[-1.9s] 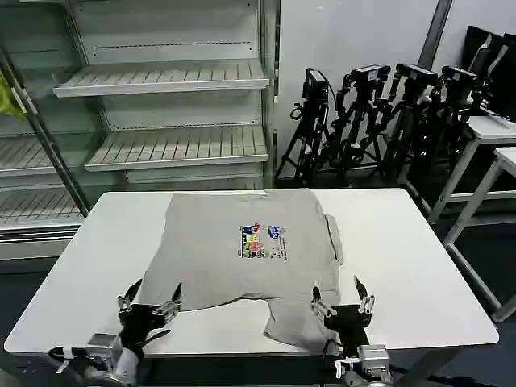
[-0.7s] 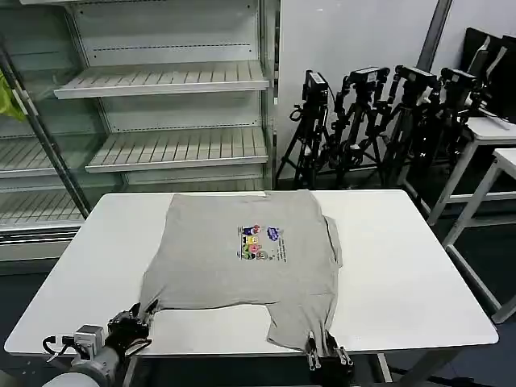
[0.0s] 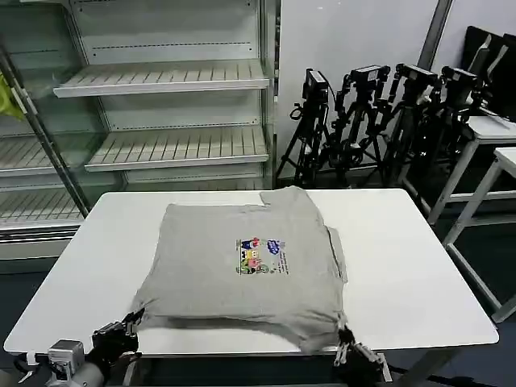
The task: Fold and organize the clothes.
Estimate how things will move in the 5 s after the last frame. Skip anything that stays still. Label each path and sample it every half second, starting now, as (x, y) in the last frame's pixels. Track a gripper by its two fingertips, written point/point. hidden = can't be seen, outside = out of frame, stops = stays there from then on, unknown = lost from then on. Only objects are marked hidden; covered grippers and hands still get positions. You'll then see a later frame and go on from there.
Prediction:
gray printed T-shirt: (245, 264) (246, 257) (246, 250) (247, 243) (249, 249) (252, 254) (253, 263) (250, 276) stops
robot's left gripper: (141, 308)/(143, 308) (148, 275)/(150, 275) (144, 261)/(172, 264) (146, 268)/(174, 270) (161, 280)/(163, 280) (163, 289)/(164, 289) (137, 310)/(167, 311) (114, 263)/(147, 265) (153, 227)/(180, 228) (165, 220)/(189, 221) (175, 230)/(177, 230)
robot's right gripper: (347, 297)/(347, 297) (333, 251)/(333, 251) (304, 242)/(332, 237) (313, 249)/(340, 246) (328, 265)/(328, 265) (327, 277)/(327, 277) (335, 294)/(366, 291) (345, 238)/(378, 235) (323, 204)/(348, 202) (311, 208)/(334, 205) (313, 213)/(313, 213)

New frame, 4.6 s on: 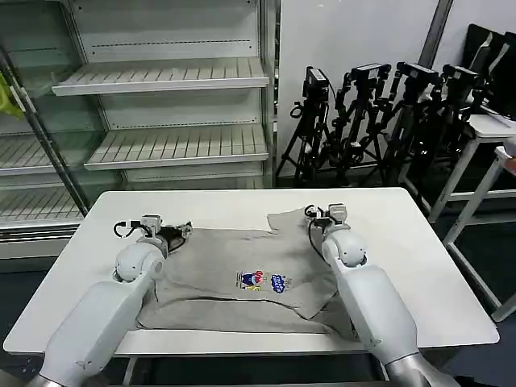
gray printed T-shirt: (249, 278) (249, 278) (249, 278) (249, 276) (248, 274) (248, 280) (250, 292) (251, 294) (251, 294) (250, 294) (246, 295)
robot's left gripper: (164, 221)/(189, 222) (174, 231)/(175, 231) (173, 239)/(174, 239) (173, 235)/(175, 234) (166, 220)/(167, 220) (162, 236)/(163, 236) (156, 265)/(172, 267) (147, 270)/(176, 272) (158, 285)/(160, 285) (161, 290)/(163, 290) (153, 292)/(154, 291)
robot's right gripper: (309, 211)/(332, 208) (311, 214)/(311, 214) (306, 217)/(306, 217) (305, 202)/(305, 202) (316, 190)/(316, 190) (333, 220)/(333, 220) (332, 257)/(361, 255) (345, 259)/(377, 258) (353, 278)/(386, 277) (357, 283)/(391, 283) (358, 282)/(392, 282)

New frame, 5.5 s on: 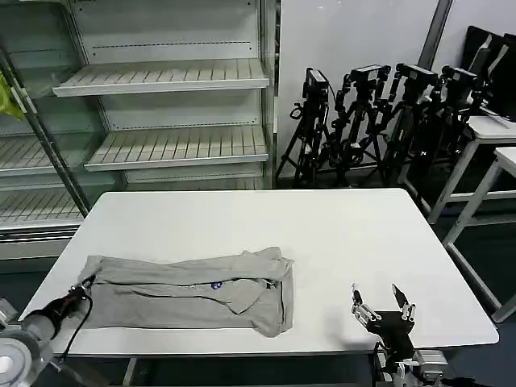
gray printed T-shirt: (188, 292) (206, 290) (232, 290) (236, 291) (237, 291) (237, 291) (237, 291) (238, 291) (233, 291) (196, 285) (150, 268)
robot's left gripper: (93, 278)/(94, 277) (156, 262)/(157, 261) (241, 267)/(246, 263) (252, 267)/(269, 256) (169, 272)/(189, 262) (167, 286)/(186, 277) (189, 290)/(205, 281) (206, 286)/(208, 285) (205, 281)/(206, 280) (153, 264)/(155, 263) (97, 226)/(99, 226)
robot's right gripper: (354, 279)/(388, 279) (360, 281)/(394, 281) (361, 283)/(394, 283) (359, 280)/(392, 279) (350, 278)/(382, 278) (352, 277)/(384, 276) (358, 275)/(391, 274) (361, 276)/(395, 276) (364, 276)/(399, 276) (361, 269)/(396, 269) (354, 262)/(388, 261)

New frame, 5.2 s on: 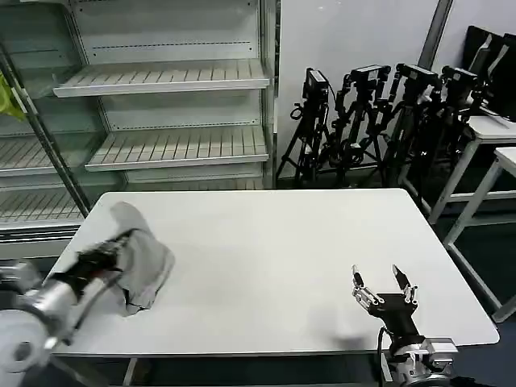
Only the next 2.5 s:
gray printed T-shirt: (131, 262) (194, 268) (245, 266) (257, 265) stops
robot's left gripper: (127, 230)/(129, 230) (239, 246)/(241, 246) (280, 240)/(304, 239) (246, 215)/(272, 215) (168, 240)/(201, 241) (149, 254)/(186, 257)
robot's right gripper: (354, 261)/(388, 261) (362, 264)/(397, 263) (368, 259)/(403, 259) (368, 248)/(405, 247) (364, 247)/(401, 246) (360, 249)/(398, 245)

